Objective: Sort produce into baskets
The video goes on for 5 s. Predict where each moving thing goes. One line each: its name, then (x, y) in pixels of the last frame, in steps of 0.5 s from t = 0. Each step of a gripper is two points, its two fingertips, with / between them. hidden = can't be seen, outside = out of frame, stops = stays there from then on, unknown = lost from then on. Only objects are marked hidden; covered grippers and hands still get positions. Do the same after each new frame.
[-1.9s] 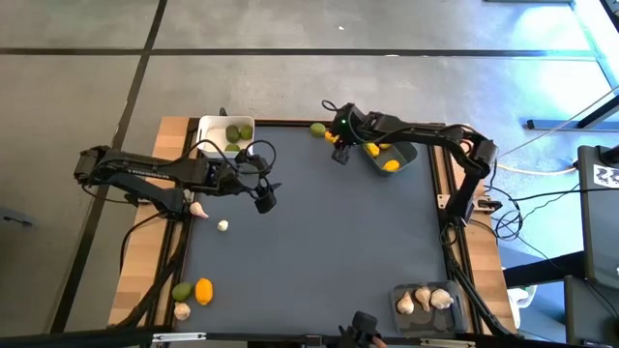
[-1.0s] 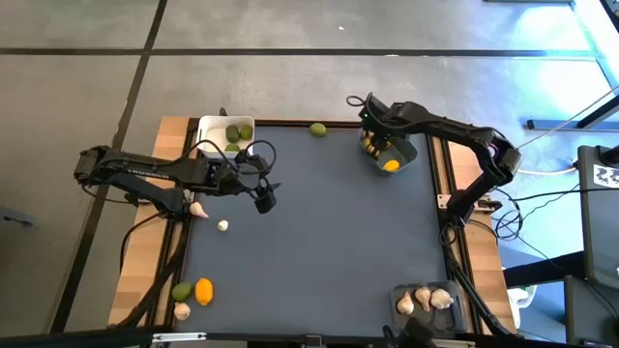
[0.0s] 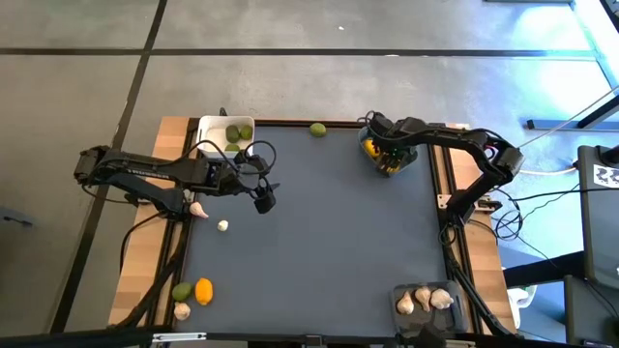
robot's left gripper: (271, 170)/(279, 185) (272, 169)/(280, 184) (265, 175)/(272, 191) (236, 188)/(242, 204) (226, 203)/(232, 218) (217, 213)/(222, 228) (220, 220)/(223, 233) (224, 225)/(224, 229) (231, 225)/(232, 229) (257, 223)/(258, 228) (287, 221)/(287, 226)
robot's right gripper: (392, 161)/(398, 153) (391, 160)/(401, 147) (363, 156)/(372, 143) (323, 196)/(328, 180) (324, 221)/(327, 204) (324, 218)/(328, 201) (324, 218)/(328, 201) (324, 217)/(329, 201) (324, 217)/(328, 200) (319, 225)/(322, 204) (309, 230)/(309, 210)

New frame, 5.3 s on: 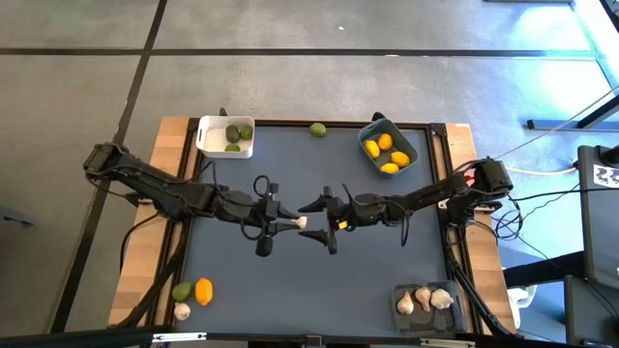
small white garlic bulb: (301, 222) (301, 222) (301, 222) (314, 229) (329, 237) (355, 257) (383, 276) (406, 287) (412, 293) stops
robot's left gripper: (300, 221)/(299, 227) (300, 222)/(299, 227) (300, 221)/(300, 228) (290, 218)/(289, 232) (277, 217)/(276, 230) stops
robot's right gripper: (299, 233)/(298, 212) (299, 234)/(297, 217) (298, 228)/(297, 221) (299, 227)/(299, 219) (319, 239)/(318, 231) (355, 267)/(355, 259) (386, 288)/(387, 281) (408, 295)/(411, 290) (413, 305)/(417, 299) (415, 299)/(421, 292) (417, 305)/(426, 292)

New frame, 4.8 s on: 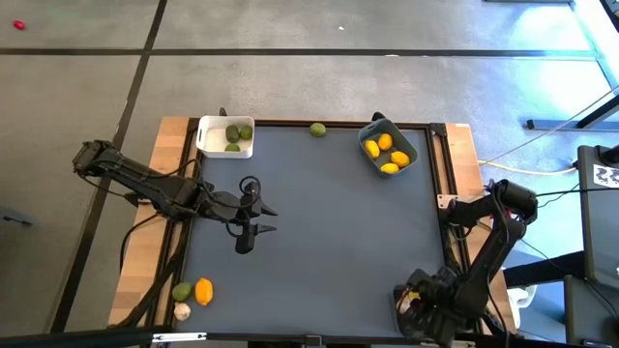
robot's left gripper: (277, 216)/(276, 229) (277, 216)/(276, 229) (268, 216)/(268, 228) (244, 206)/(245, 219) (224, 200)/(228, 216) (206, 202)/(207, 217) (200, 208)/(200, 223) (200, 213)/(199, 220) (210, 213)/(210, 218) (239, 207)/(240, 213) (276, 202)/(277, 208)
robot's right gripper: (414, 300)/(424, 289) (407, 292)/(415, 277) (366, 250)/(374, 234) (358, 232)/(367, 218) (357, 235)/(366, 221) (356, 236)/(364, 222) (356, 236)/(364, 222) (355, 236)/(364, 222) (354, 237)/(363, 223) stops

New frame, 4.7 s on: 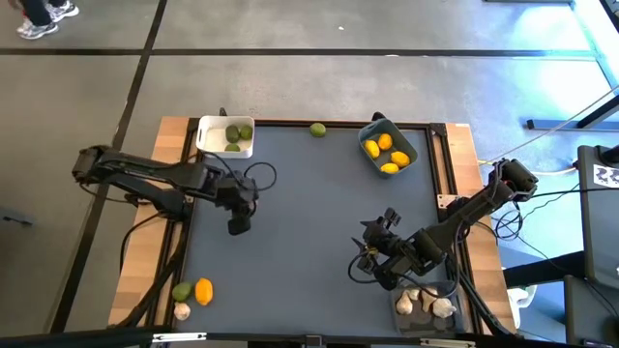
pinkish garlic bulb: hidden hidden (300, 207) (308, 216) (310, 219) (313, 224) (315, 228) (337, 247) (373, 274) (397, 291) (406, 290)
robot's left gripper: (252, 205)/(253, 211) (285, 200)/(285, 207) (305, 207)/(305, 214) (313, 218)/(312, 225) (313, 218)/(312, 225) (313, 217)/(312, 225) (307, 214)/(305, 227) (292, 220)/(290, 232) stops
robot's right gripper: (353, 238)/(361, 224) (344, 236)/(352, 221) (317, 225)/(324, 208) (306, 226)/(311, 210) (305, 229)/(309, 212) (304, 226)/(306, 216) (305, 227)/(307, 216) (332, 249)/(333, 238) (379, 291)/(382, 282) (409, 307)/(414, 300) (416, 303)/(422, 296)

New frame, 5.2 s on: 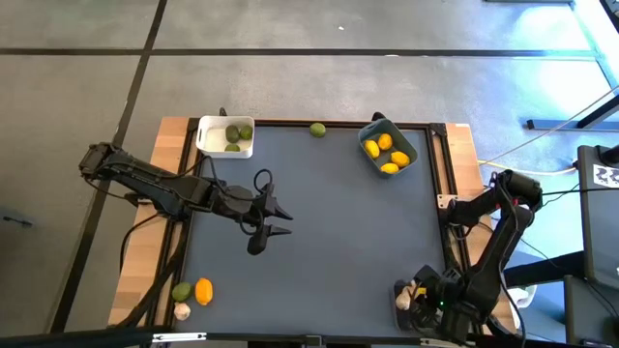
pinkish garlic bulb: (409, 290) (409, 291) hidden (419, 306) stops
robot's left gripper: (292, 220)/(290, 232) (292, 220)/(290, 232) (292, 220)/(290, 232) (292, 220)/(290, 232) (290, 220)/(289, 233) (280, 219)/(280, 230) (281, 205)/(282, 217) (282, 188)/(283, 200) (279, 168)/(283, 180) stops
robot's right gripper: (417, 300)/(424, 294) (416, 301)/(425, 294) (411, 305)/(423, 293) (367, 257)/(377, 244) (342, 220)/(355, 203) (336, 184)/(349, 165) (326, 161)/(338, 144) (321, 139)/(333, 124) (313, 129)/(324, 116) (315, 134)/(322, 125) (315, 133)/(318, 128)

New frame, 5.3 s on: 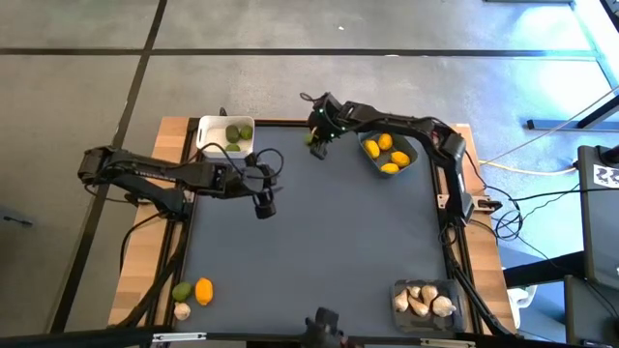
green lime: (310, 139) (301, 182) hidden hidden hidden (295, 208) hidden hidden hidden hidden hidden
robot's left gripper: (279, 177)/(282, 188) (278, 197)/(280, 209) (283, 193)/(287, 211) (288, 200)/(291, 219) (291, 201)/(294, 215) (293, 204)/(294, 212) (290, 201)/(292, 209) (262, 176)/(267, 183) (234, 149)/(241, 153) (231, 140)/(238, 144) (232, 141)/(242, 146)
robot's right gripper: (310, 144)/(313, 138) (301, 196)/(302, 188) (304, 206)/(306, 197) (298, 212)/(299, 203) (295, 212)/(296, 202) (295, 212)/(296, 201) (310, 215)/(313, 196) (332, 224)/(337, 206) (325, 234)/(329, 218) (322, 226)/(328, 211) (322, 224)/(328, 209)

